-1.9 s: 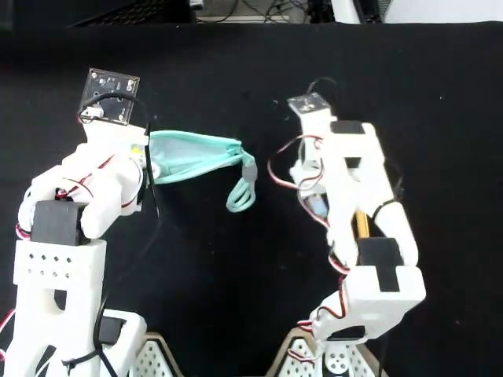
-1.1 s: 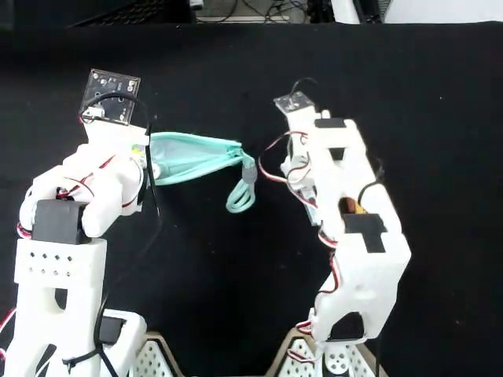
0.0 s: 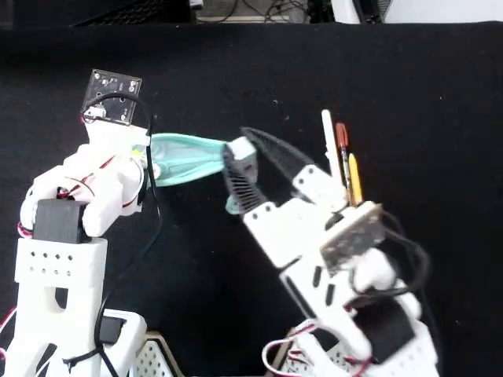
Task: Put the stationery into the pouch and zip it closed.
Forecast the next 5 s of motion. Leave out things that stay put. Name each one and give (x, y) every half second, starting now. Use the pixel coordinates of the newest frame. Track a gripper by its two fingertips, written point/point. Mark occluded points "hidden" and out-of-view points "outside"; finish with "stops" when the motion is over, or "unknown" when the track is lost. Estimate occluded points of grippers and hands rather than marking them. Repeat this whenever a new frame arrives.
light blue eraser: (244, 159) (209, 145) (201, 147) (197, 148) (174, 167) (169, 171) stops
right gripper: (226, 146)/(242, 129) (192, 137)/(207, 120) (185, 140)/(199, 125) (198, 135)/(217, 119) (256, 132)/(303, 104) (316, 136)/(356, 129) (321, 151)/(350, 147) (323, 154)/(345, 150) (321, 157)/(338, 154) (320, 160)/(332, 157) (310, 167)/(321, 163)

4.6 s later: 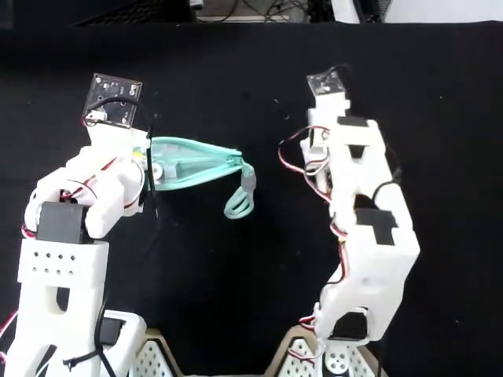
white pen: hidden hidden hidden (288, 179) (297, 189) (305, 198) (297, 213) (287, 212) (291, 205) (296, 192) (273, 157)
right gripper: (320, 161)/(331, 158) (308, 168)/(319, 164) (296, 175)/(306, 170) (284, 182)/(294, 177) (290, 185)/(299, 180) (295, 187)/(304, 183) (282, 197)/(291, 191) (271, 195)/(281, 189) (274, 185)/(285, 179) (276, 169)/(289, 161) (255, 143)/(273, 131)

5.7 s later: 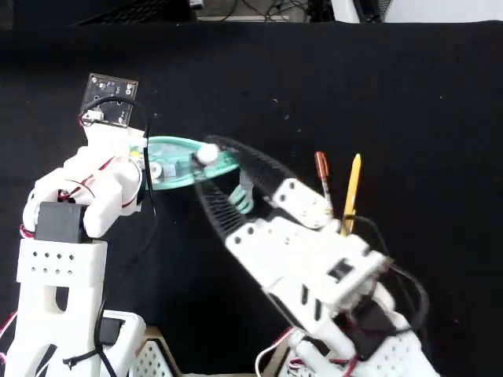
teal mesh zipper pouch: (187, 163) (187, 163) (187, 163) (187, 163) (187, 163) (187, 163) (187, 163) (187, 163) (188, 162) (190, 161) (192, 173)
white pen: (207, 155) (193, 157) (189, 167) (186, 168) (186, 168) (186, 168) (186, 168) (186, 168) (186, 165) (186, 163) (183, 172)
red-capped marker: (329, 198) (329, 198) (329, 198) hidden (329, 198) (329, 200) (334, 194) (320, 167) (274, 158) (219, 147) (202, 165)
right gripper: (193, 154)/(207, 137) (181, 155)/(193, 142) (196, 161)/(233, 123) (321, 143)/(368, 134) (313, 161)/(348, 154) (314, 165)/(333, 161) (321, 158)/(333, 155) (302, 139)/(318, 132) (257, 144)/(275, 130) (202, 145)/(216, 128) (187, 164)/(199, 150)

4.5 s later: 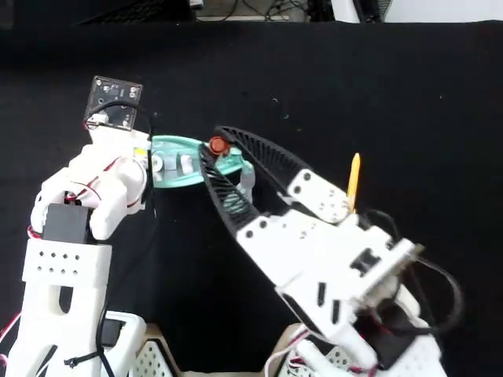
teal mesh zipper pouch: (190, 161) (192, 173) (193, 178) stops
white pen: (186, 163) (183, 172) (182, 175) stops
red-capped marker: (219, 147) (202, 165) (196, 178) (196, 186) (196, 186) (196, 186) (196, 186) (196, 186) hidden hidden hidden
yellow pen: (351, 201) (351, 201) (351, 201) (351, 201) (351, 201) (351, 201) (354, 195) (341, 200) (301, 200) (252, 189) (203, 179)
right gripper: (202, 145)/(216, 128) (187, 164)/(199, 150) (232, 161)/(252, 147) (317, 144)/(351, 128) (338, 161)/(369, 158) (349, 164)/(369, 167) (353, 154)/(364, 156) (334, 156)/(345, 155) (290, 164)/(302, 160) (240, 170)/(251, 162) (189, 175)/(200, 164)

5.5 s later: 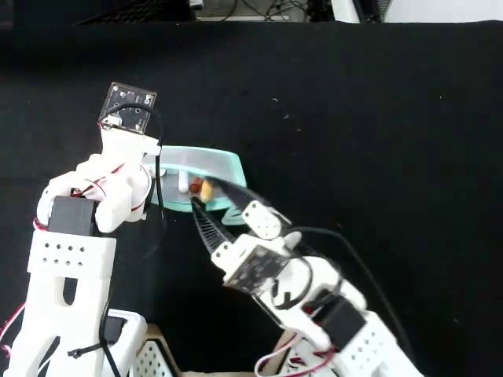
yellow pen: (207, 186) (214, 176) stops
right gripper: (193, 197)/(207, 177) (251, 206)/(280, 174) (259, 216)/(289, 188) (261, 224)/(305, 190) (243, 230)/(284, 192) (244, 224)/(266, 201) (246, 214)/(259, 201) (255, 213)/(267, 201) (246, 233)/(258, 221) (236, 240)/(249, 229) (236, 231)/(249, 221)

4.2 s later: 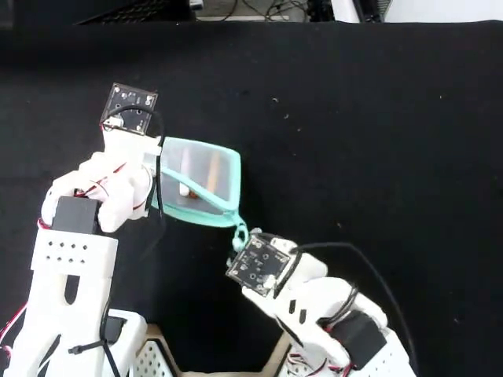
teal mesh zipper pouch: (195, 181) (196, 180) (197, 178) (197, 174) (190, 162) (164, 156) (165, 153) (169, 157) (188, 190) (198, 174) (223, 145)
white pen: (186, 172) (186, 171) (187, 170) (189, 167) (190, 159) (169, 154) (169, 164) (171, 181) (187, 215) (196, 194) (238, 161)
red-capped marker: (194, 185) (195, 183) (197, 182) (199, 177) (201, 162) (180, 152) (178, 168) (174, 186) (191, 220) (203, 203) (246, 162)
yellow pen: (213, 174) (214, 173) (214, 172) (215, 169) (213, 159) (188, 153) (186, 170) (179, 185) (196, 220) (208, 204) (253, 160)
left gripper: (145, 163)/(152, 163) (146, 164)/(152, 163) (146, 164)/(152, 163) (146, 164)/(152, 163) (130, 162)/(144, 161) (70, 161)/(114, 157) (53, 161)/(102, 151) (67, 154)/(118, 140) (76, 155)/(126, 140) (84, 154)/(137, 140) (85, 154)/(138, 140)
right gripper: (236, 245)/(248, 233) (236, 236)/(249, 225) (236, 228)/(249, 218) (240, 205)/(253, 195) (238, 158)/(249, 147) (220, 131)/(229, 121) (218, 130)/(228, 120) (202, 137)/(215, 120) (193, 158)/(205, 142) (210, 132)/(223, 115) (241, 115)/(254, 96)

